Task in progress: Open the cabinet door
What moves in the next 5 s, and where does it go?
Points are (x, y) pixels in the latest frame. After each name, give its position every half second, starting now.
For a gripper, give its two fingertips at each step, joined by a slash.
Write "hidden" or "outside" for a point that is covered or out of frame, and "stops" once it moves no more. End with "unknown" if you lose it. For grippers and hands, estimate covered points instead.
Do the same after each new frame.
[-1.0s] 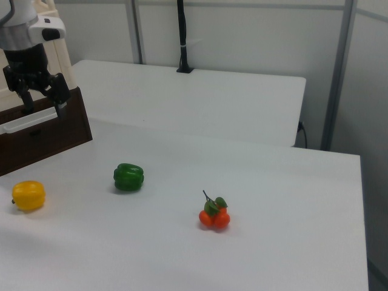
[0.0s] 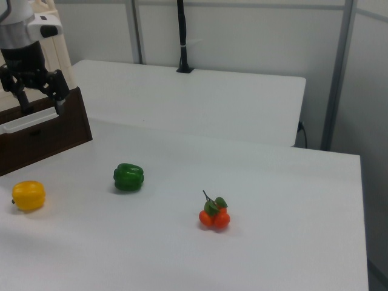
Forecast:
cream cabinet door: (22, 65) (22, 65) (22, 65) (22, 65) (22, 65) (22, 65) (22, 65) (22, 66) (22, 67) (26, 69) (37, 70)
gripper: (61, 113)/(29, 108) (32, 105)/outside outside outside outside outside outside outside outside outside outside

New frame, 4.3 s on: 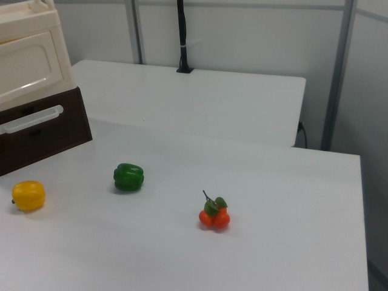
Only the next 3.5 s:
cream cabinet door: (22, 68) (33, 70) (44, 72) (55, 73) (69, 71) stops
gripper: outside outside (18, 93)/(13, 94) (61, 89)/(56, 90) (93, 79)/(88, 80) (123, 78)/(108, 81) (121, 108)/(83, 105) (64, 107)/(34, 94)

